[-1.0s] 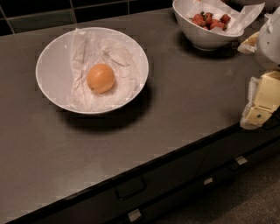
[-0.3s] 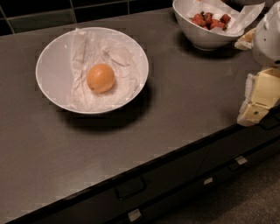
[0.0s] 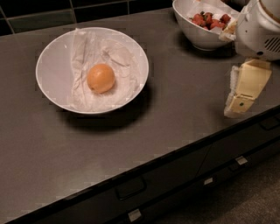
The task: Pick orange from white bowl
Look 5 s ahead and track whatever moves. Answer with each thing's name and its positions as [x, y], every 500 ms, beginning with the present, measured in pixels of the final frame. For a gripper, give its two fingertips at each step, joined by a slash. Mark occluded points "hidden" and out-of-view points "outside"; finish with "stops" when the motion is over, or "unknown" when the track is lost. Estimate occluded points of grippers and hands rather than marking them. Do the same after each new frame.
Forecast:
robot gripper: [230, 115]/[221, 38] [219, 112]/[207, 36] [200, 106]/[189, 35] [177, 102]/[167, 35] [167, 101]/[155, 34] [156, 99]/[140, 34] [144, 97]/[124, 33] [134, 96]/[112, 36] [126, 95]/[105, 42] [120, 92]/[100, 45] [112, 89]/[96, 54]

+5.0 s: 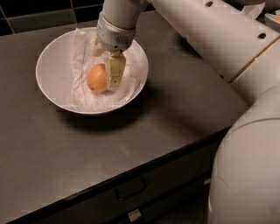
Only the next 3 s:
robot gripper: [112, 89]/[96, 54] [108, 89]/[96, 60] [106, 89]/[96, 63] [106, 89]/[96, 64] [106, 91]/[96, 66] [106, 92]/[96, 68] [105, 91]/[97, 69]

